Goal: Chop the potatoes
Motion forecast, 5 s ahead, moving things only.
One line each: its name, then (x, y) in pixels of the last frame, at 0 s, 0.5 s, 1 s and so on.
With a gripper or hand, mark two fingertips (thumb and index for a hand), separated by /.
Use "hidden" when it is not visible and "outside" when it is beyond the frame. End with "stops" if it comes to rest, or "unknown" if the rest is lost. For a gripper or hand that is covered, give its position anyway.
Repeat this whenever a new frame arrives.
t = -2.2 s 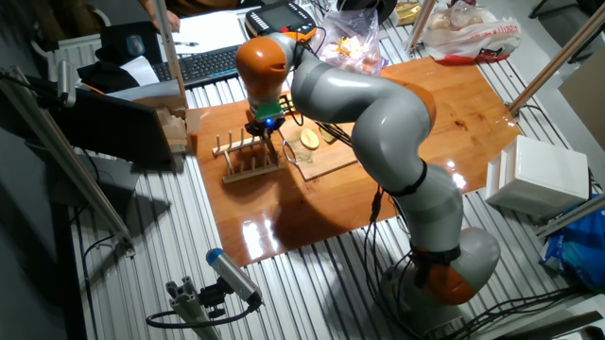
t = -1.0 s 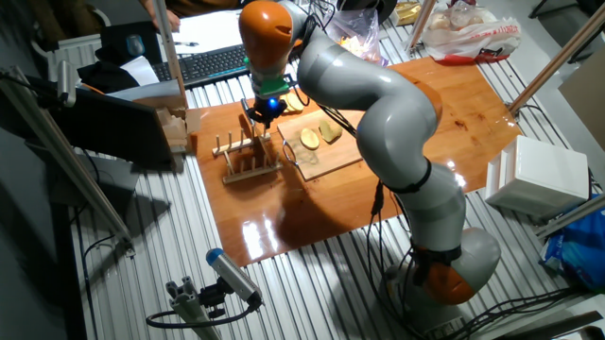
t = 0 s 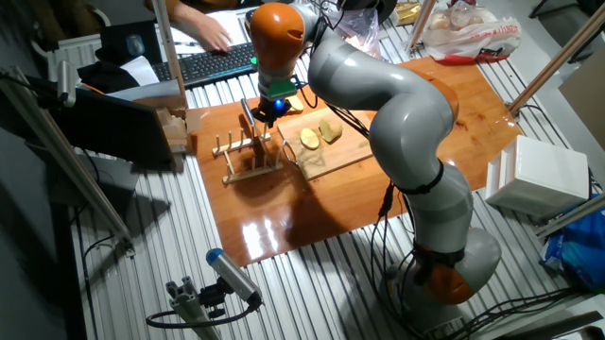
human hand: (232, 41)/(229, 51) (233, 50)/(226, 59) (233, 50)/(228, 59) (227, 37)/(227, 49) (183, 20)/(180, 30) stops

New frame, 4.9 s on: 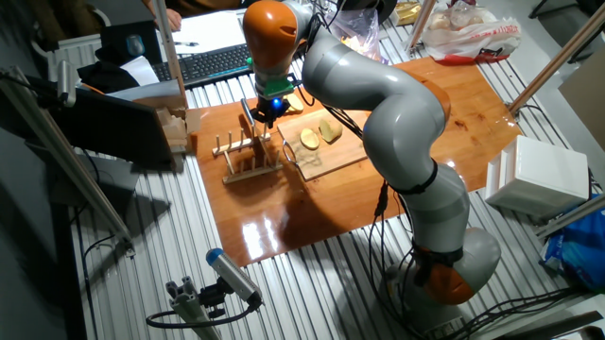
human hand: (181, 21)/(178, 30) (181, 21)/(178, 30) (181, 21)/(178, 30) (179, 18)/(174, 29) (160, 32)/(153, 40) (147, 42)/(139, 48) (147, 42)/(138, 49) (146, 42)/(136, 50) (146, 42)/(137, 48) (148, 42)/(141, 50) (151, 42)/(146, 47)

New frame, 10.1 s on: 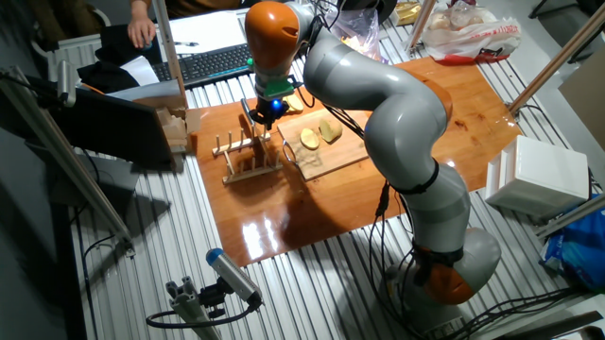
human hand: (153, 38)/(148, 45) (152, 37)/(147, 43) (152, 37)/(147, 44) (151, 37)/(146, 43) (151, 38)/(146, 44) (151, 38)/(146, 45) (154, 37)/(149, 44) (167, 37)/(162, 44) (199, 45)/(195, 55) (227, 50)/(223, 63) (241, 46)/(239, 59)

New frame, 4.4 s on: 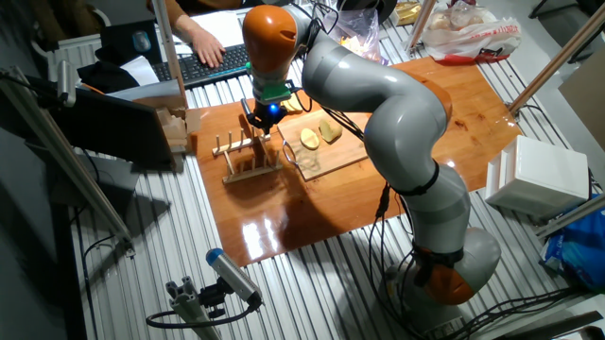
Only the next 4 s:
human hand: (224, 51)/(220, 64) (238, 47)/(236, 60) (230, 39)/(228, 50) (188, 25)/(184, 34) stops
gripper: (265, 131)/(265, 131) (265, 131)/(265, 131) (265, 130)/(265, 130) (264, 131)/(264, 131) (265, 131)/(265, 131) (268, 130)/(268, 130) (278, 118)/(278, 118) (292, 103)/(292, 103) (305, 100)/(305, 100)

